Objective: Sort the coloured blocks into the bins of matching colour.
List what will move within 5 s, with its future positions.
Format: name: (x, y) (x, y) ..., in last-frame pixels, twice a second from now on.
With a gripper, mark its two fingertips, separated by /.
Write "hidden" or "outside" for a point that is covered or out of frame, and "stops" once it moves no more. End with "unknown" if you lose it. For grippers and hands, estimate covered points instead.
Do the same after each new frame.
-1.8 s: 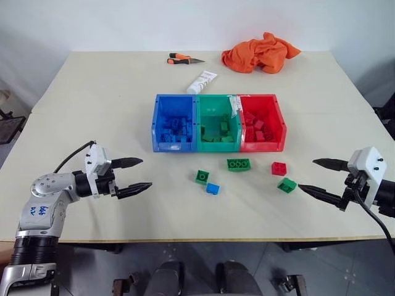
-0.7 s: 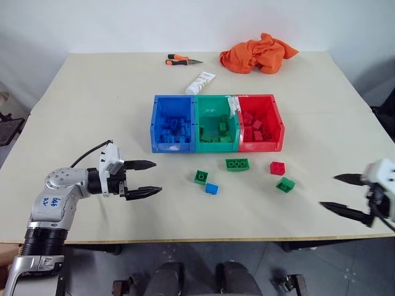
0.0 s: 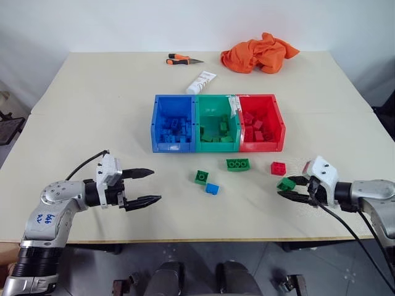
small green block: (286, 185) (264, 133) (237, 119) (215, 116) stops
small red block: (278, 168) (276, 168) (278, 169) (281, 170) (278, 169) (274, 169) (270, 168) (210, 259) hidden hidden hidden
left gripper: (154, 172)/(162, 197) (157, 171)/(164, 195) (158, 169)/(166, 193) (160, 166)/(168, 190) (162, 163)/(168, 187) (159, 162)/(166, 187) (154, 163)/(163, 189) (160, 159)/(169, 184) (164, 156)/(172, 181) stops
right gripper: (286, 178)/(277, 192) (265, 127)/(256, 138) (256, 114)/(244, 133) (264, 129)/(252, 155) (304, 154)/(288, 178) (304, 164)/(290, 183) (277, 166)/(269, 175) (277, 165)/(276, 168) (283, 163)/(282, 165) (286, 162)/(285, 164) (292, 164)/(289, 169)

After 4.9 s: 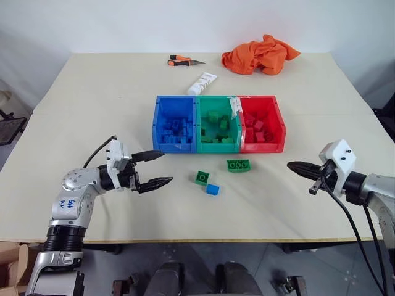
long green block: (238, 165) (238, 165) (238, 165) (239, 166) (240, 166) (237, 147) (234, 124) (224, 117) (214, 127) (217, 127) (218, 127)
left gripper: (165, 154)/(173, 178) (169, 155)/(176, 181) (171, 156)/(177, 182) (165, 161)/(172, 187) (160, 166)/(167, 193) (162, 163)/(170, 189) (165, 158)/(173, 184) (167, 154)/(176, 180) (171, 155)/(179, 182) (168, 165)/(174, 192) (169, 174)/(175, 202)
right gripper: (288, 163)/(287, 165) (307, 168)/(298, 182) (328, 173)/(313, 197) (288, 166)/(276, 187) (247, 158)/(238, 178) (240, 141)/(232, 159) (237, 118)/(228, 134) (230, 102)/(220, 121) (241, 122)/(231, 149) (280, 160)/(274, 189) (296, 160)/(288, 189)

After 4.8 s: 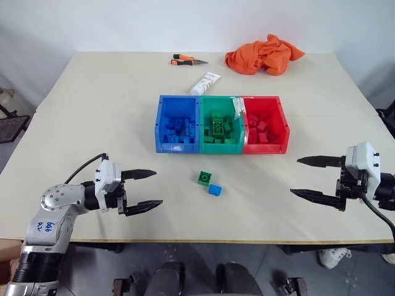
small green block: (204, 178) (206, 179) (208, 179) (205, 173) (208, 170) (207, 169) (206, 167) (206, 167) (207, 167) (222, 135) (228, 125)
small blue block: (214, 190) (216, 190) (217, 191) (217, 190) (222, 183) (218, 178) (215, 175) (216, 173) (221, 172) stops
left gripper: (157, 173)/(163, 201) (186, 175)/(194, 203) (216, 176)/(225, 205) (206, 167)/(215, 192) (212, 162)/(224, 185) (206, 157)/(218, 180) (197, 155)/(211, 176) (203, 163)/(211, 175) (204, 165)/(211, 174) (218, 133)/(226, 142) (207, 135)/(216, 150)
right gripper: (297, 160)/(290, 190) (293, 159)/(286, 188) (290, 158)/(282, 187) (293, 162)/(283, 189) (293, 164)/(282, 192) (293, 163)/(282, 191) (294, 162)/(283, 190) (294, 162)/(282, 189) (294, 162)/(283, 189) (303, 153)/(288, 180) (309, 146)/(293, 172)

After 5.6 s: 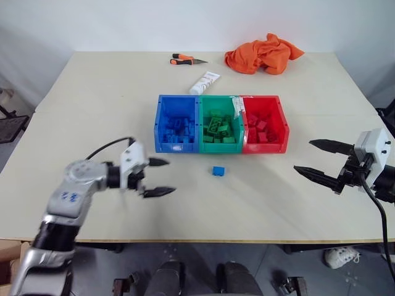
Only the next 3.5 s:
small blue block: (218, 171) (218, 171) (218, 171) (217, 170) (211, 159) (194, 122) (182, 124) (178, 123)
left gripper: (170, 163)/(177, 189) (157, 171)/(163, 198) (210, 157)/(222, 181) (220, 162)/(227, 178) (222, 154)/(226, 163) (205, 111)/(212, 120) (185, 110)/(195, 122) (174, 154)/(181, 175)
right gripper: (309, 142)/(294, 167) (306, 141)/(293, 166) (312, 148)/(297, 173) (312, 156)/(297, 182) (311, 159)/(296, 186) (310, 150)/(295, 176) (303, 147)/(289, 173) (298, 141)/(286, 166)

